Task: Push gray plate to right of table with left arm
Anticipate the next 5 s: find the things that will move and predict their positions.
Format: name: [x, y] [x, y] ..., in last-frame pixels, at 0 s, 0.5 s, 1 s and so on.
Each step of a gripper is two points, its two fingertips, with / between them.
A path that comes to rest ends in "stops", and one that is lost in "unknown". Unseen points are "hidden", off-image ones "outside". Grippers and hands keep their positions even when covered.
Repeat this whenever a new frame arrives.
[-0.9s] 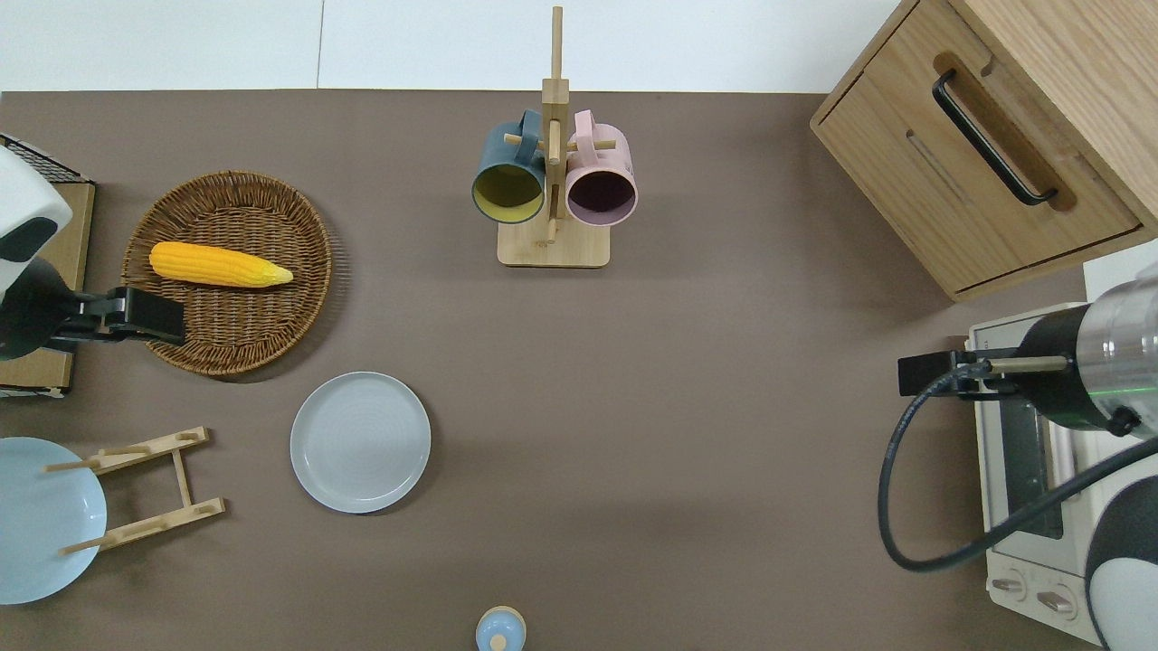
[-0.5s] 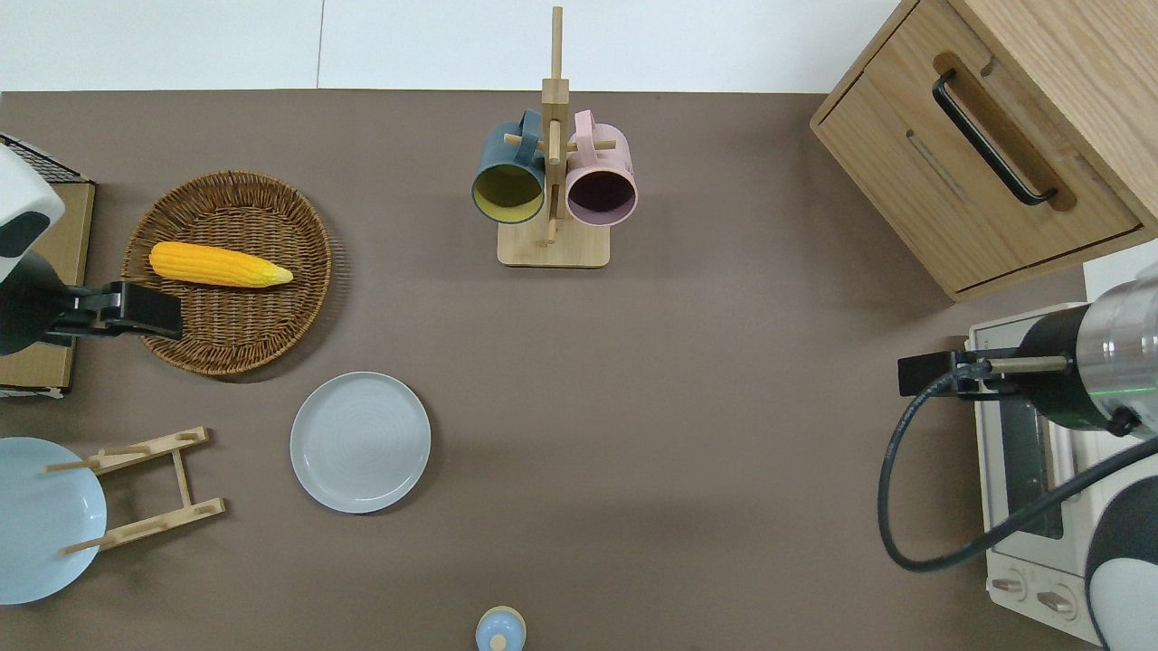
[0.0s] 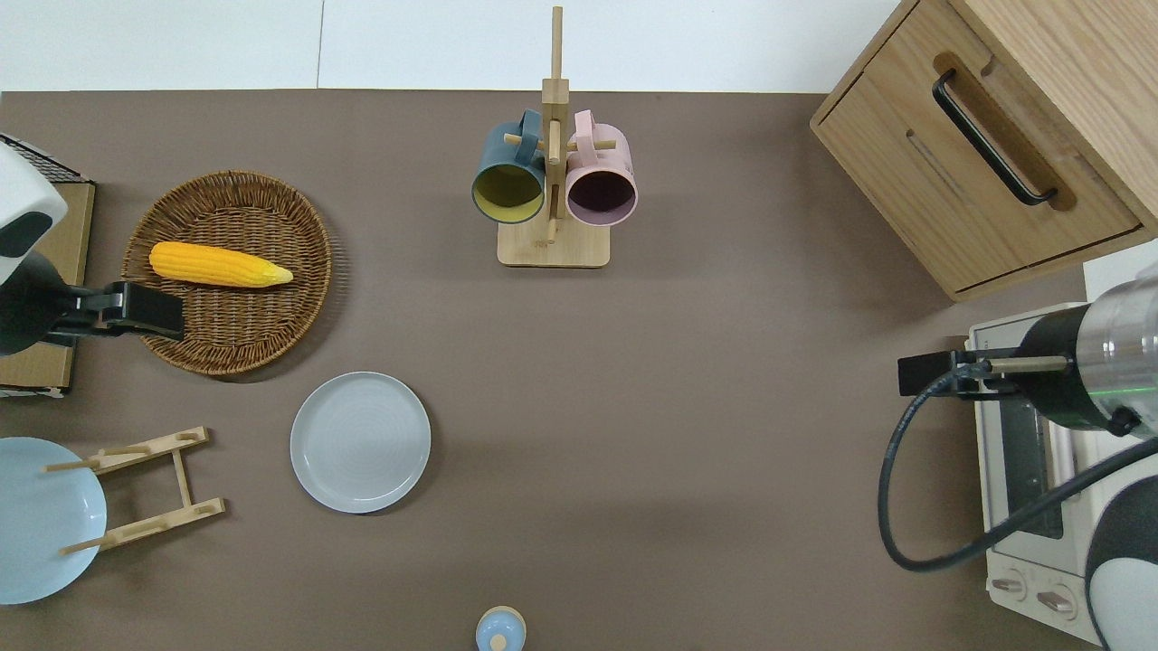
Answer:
gray plate: [360, 441] [360, 441] [360, 441] [360, 441] [360, 441] [359, 441] [354, 440] [353, 439] [374, 437] [406, 433] [465, 435]
left gripper: [183, 333]/[183, 302] [193, 343]/[193, 310] [219, 369]/[223, 338] [239, 388]/[245, 358] [273, 426]/[276, 398] [299, 447]/[300, 419] [301, 455]/[302, 425] [297, 456]/[300, 425] [318, 456]/[323, 425] [351, 456]/[356, 425] [415, 459]/[422, 431]

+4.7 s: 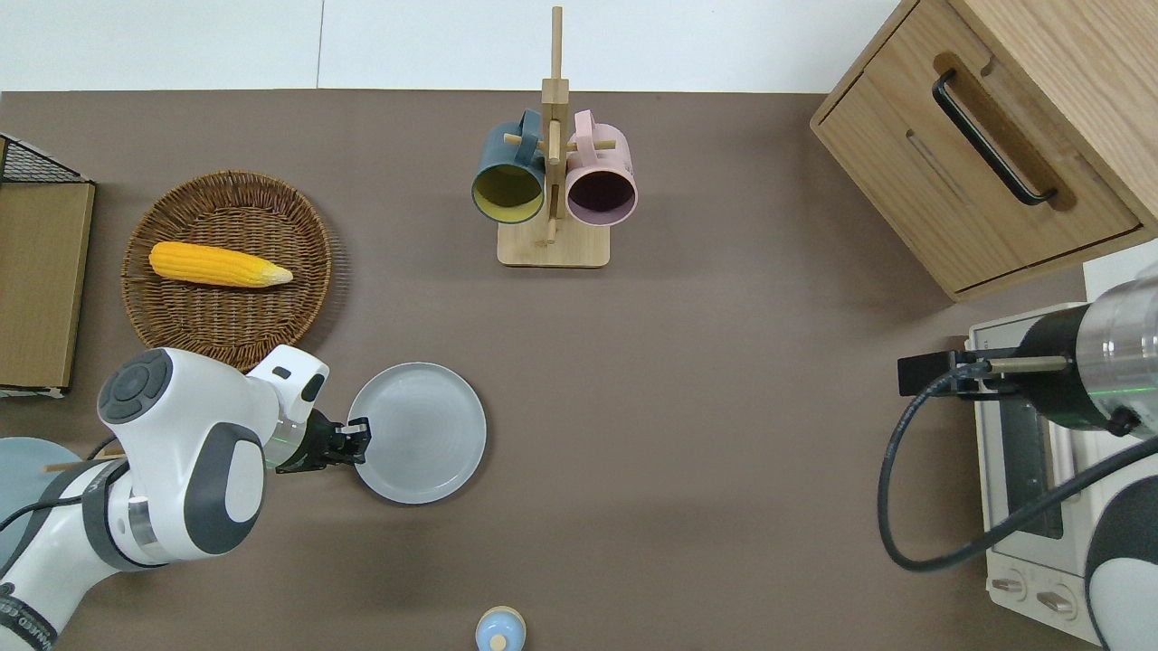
gray plate: [416, 432] [490, 436] [557, 440] [581, 443] [619, 442] [649, 444] [666, 447] stops
left gripper: [362, 456]/[367, 425] [442, 461]/[449, 434] [516, 465]/[522, 442] [546, 467]/[548, 445] [587, 469]/[585, 447] [618, 470]/[615, 450] [637, 472]/[633, 452] [652, 465]/[646, 445] [626, 447]/[619, 423] [469, 412]/[468, 380] [370, 385]/[374, 349]

